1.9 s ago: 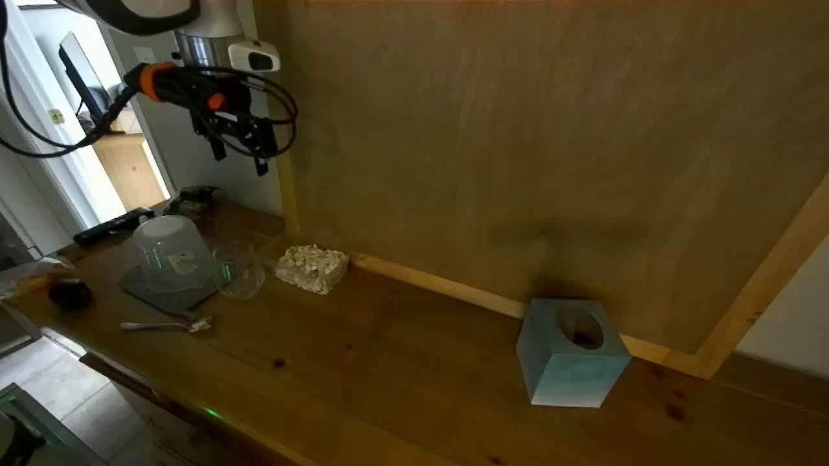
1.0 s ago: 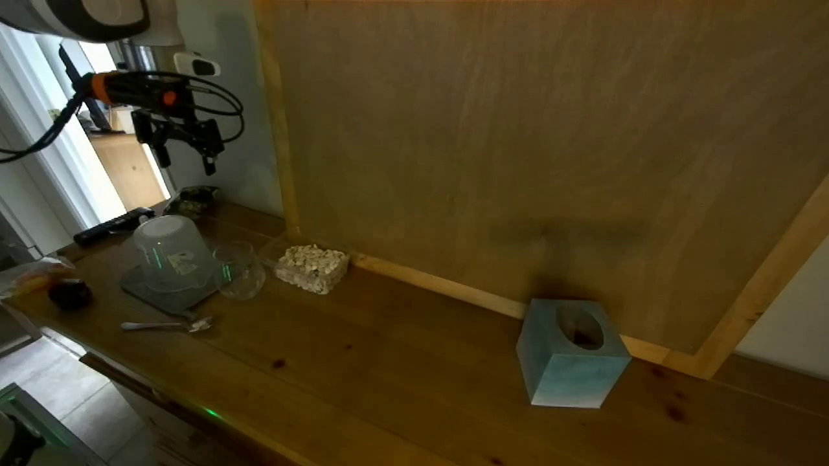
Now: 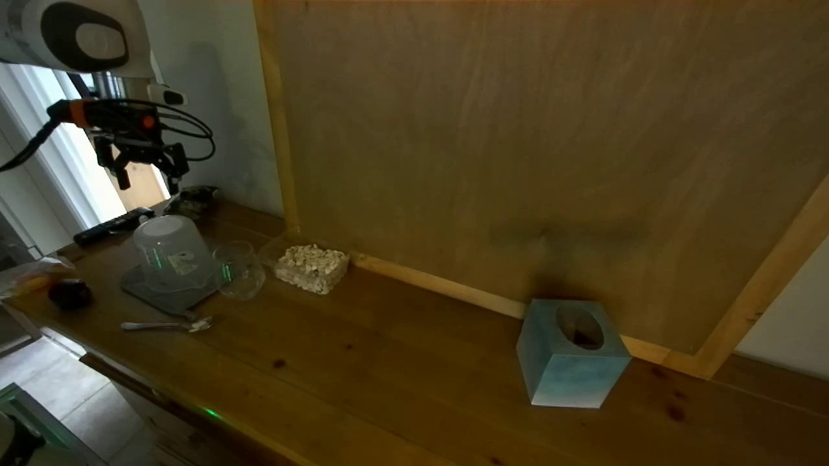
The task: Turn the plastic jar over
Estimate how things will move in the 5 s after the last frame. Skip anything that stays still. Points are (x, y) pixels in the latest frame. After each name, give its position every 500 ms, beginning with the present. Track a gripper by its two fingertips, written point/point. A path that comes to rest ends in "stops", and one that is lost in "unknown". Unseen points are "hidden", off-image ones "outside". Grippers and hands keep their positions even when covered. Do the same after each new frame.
translucent plastic measuring jug: (175, 254) (175, 254) (175, 253) (176, 252) (177, 250) (172, 251) (169, 251) (169, 252) (190, 242) (209, 236) (212, 235)
gripper: (174, 194)/(130, 189) (174, 213)/(129, 211) (172, 221)/(139, 219) (175, 224)/(139, 222) (163, 227)/(150, 226) (160, 223)/(149, 223) (144, 227)/(133, 226) (148, 230)/(137, 229) (165, 229)/(154, 228) (174, 229)/(156, 228) (188, 208)/(148, 208)

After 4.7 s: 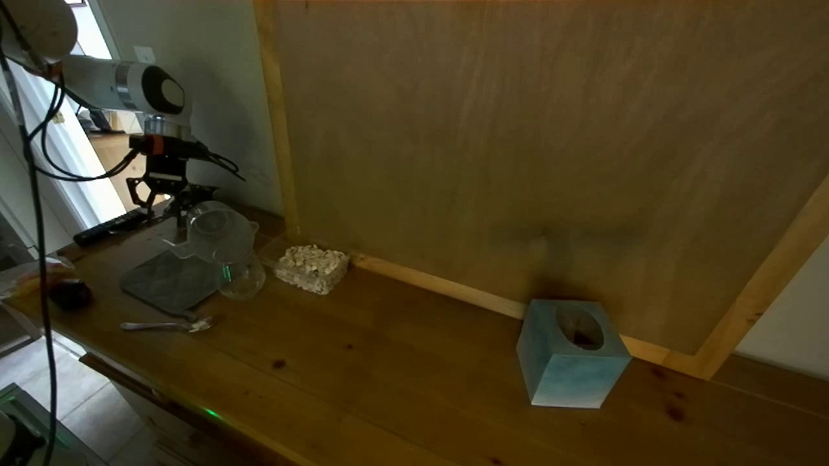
translucent plastic measuring jug: (214, 234) (212, 235) (209, 236) (209, 237) (209, 237) (209, 237) (209, 237) (209, 237) (209, 237) (202, 236) (194, 235)
gripper: (179, 226)/(153, 225) (190, 195)/(146, 195) (190, 181)/(146, 179) (183, 194)/(141, 189) (205, 211)/(171, 195) (217, 219)/(191, 191) (214, 214)/(196, 179) (216, 220)/(201, 183) (211, 222)/(203, 198) (207, 213)/(206, 208) (201, 204)/(200, 202)

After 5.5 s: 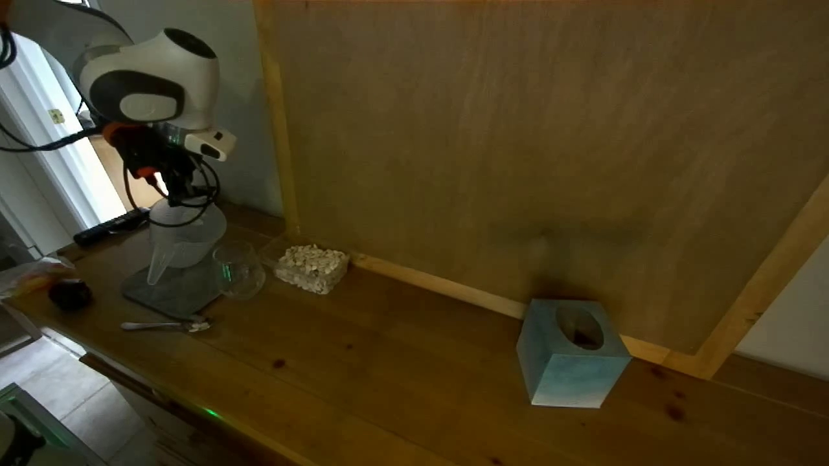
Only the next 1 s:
translucent plastic measuring jug: (187, 234) (160, 245) (154, 246)
gripper: (176, 206)/(175, 205) (167, 215)/(161, 209) (173, 207)/(155, 193)

